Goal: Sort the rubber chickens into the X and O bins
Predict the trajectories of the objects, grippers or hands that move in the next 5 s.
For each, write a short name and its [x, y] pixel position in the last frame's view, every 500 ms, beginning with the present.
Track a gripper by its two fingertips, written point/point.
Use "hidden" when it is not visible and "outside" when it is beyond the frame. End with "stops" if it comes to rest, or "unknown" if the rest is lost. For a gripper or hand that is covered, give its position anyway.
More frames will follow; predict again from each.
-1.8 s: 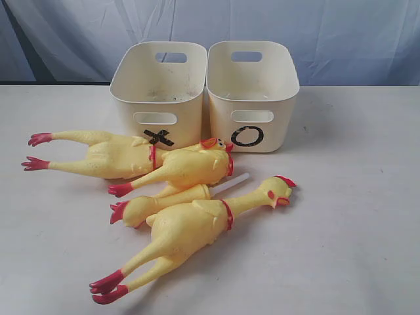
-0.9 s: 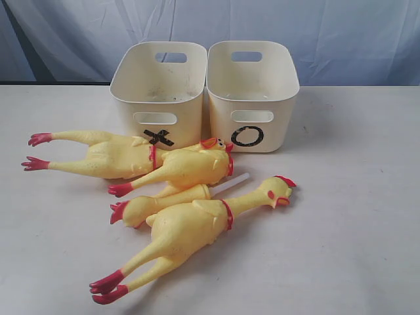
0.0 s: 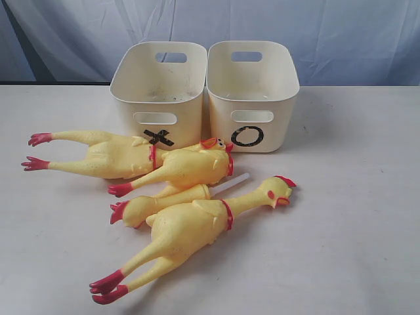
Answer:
robot's left gripper: outside outside outside outside outside [9, 111]/[9, 111] [95, 150]/[95, 151] [129, 151]/[144, 179] [146, 154]/[161, 184] [151, 157]/[163, 188] [153, 164]/[161, 182]

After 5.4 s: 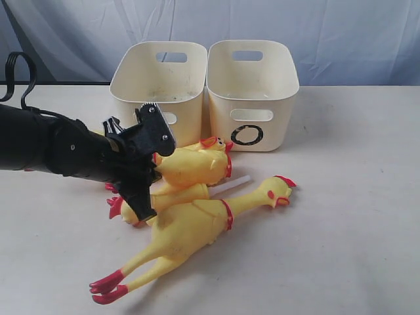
headless rubber chicken body: [184, 171] [181, 160] [177, 148] [170, 74] [162, 16] [153, 26] [149, 36] [161, 46] [163, 56] [165, 79] [167, 95]
rubber chicken head and neck with white tube: [167, 201] [169, 206] [173, 213] stops
robot's left gripper: [155, 170]/[158, 178] [153, 173]/[155, 180] [145, 143]/[148, 152] [141, 63]/[147, 71] outside/[152, 2] [144, 21]/[151, 24] [129, 36]/[136, 39] [146, 45]/[151, 48] [150, 58]/[155, 61] [142, 61]/[153, 68] [141, 57]/[155, 66]

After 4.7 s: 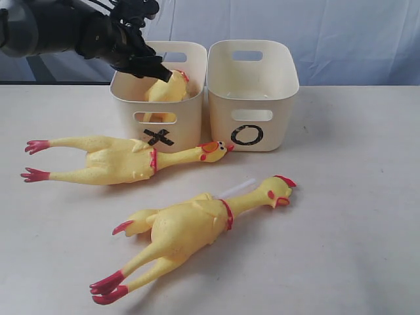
robot's left gripper: [140, 58]/[155, 67] [141, 48]/[156, 56] [132, 22]/[132, 22] [129, 28]/[129, 28] [143, 41]/[143, 41] [114, 107]/[114, 107] [97, 197]/[97, 197] [110, 193]/[123, 228] [124, 201]/[134, 238] [132, 205]/[140, 241] [137, 206]/[144, 239]

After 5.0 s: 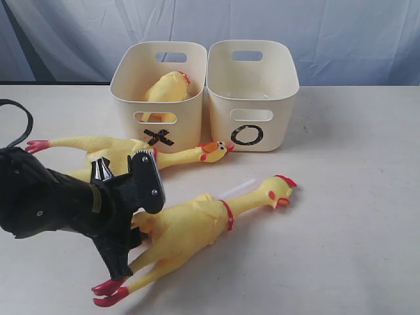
rubber chicken head and neck with white tube: [175, 213] [176, 207] [176, 201] [171, 191] [164, 176] [156, 144] [146, 88] [136, 32] [144, 28] [157, 37] [162, 49]
robot's left gripper: [137, 206]/[144, 239] [140, 213]/[146, 240] [141, 222]/[143, 232] [133, 216]/[134, 223] [120, 203]/[121, 209] [114, 178]/[115, 185] [126, 83]/[130, 87] [133, 32]/[137, 35] [138, 34]/[141, 36] [153, 56]/[156, 59] [156, 76]/[159, 78]

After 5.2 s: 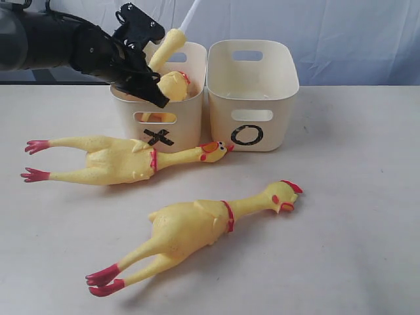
rubber chicken head and neck with white tube: [162, 56] [162, 67] [169, 82] [175, 92] stops
robot's left gripper: [150, 81]/[152, 83] [143, 83]/[146, 85] [138, 78]/[151, 90] [137, 68]/[152, 80] [128, 35]/[128, 35] [101, 18]/[102, 18] [41, 29]/[41, 29] outside outside outside outside

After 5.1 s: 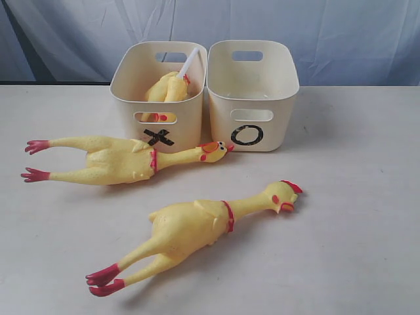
whole rubber chicken: [192, 230] [192, 230] [192, 230] [192, 230] [192, 230] [192, 230] [191, 230] [185, 225] [173, 213] [163, 188] [162, 125]
robot's right gripper: outside outside [344, 174]/[344, 173] [296, 206]/[306, 175] [271, 201]/[274, 169] [266, 218]/[260, 188] [262, 223]/[253, 195] [251, 208]/[248, 199] [255, 217]/[254, 209] [228, 220]/[230, 213] [238, 137]/[242, 133]

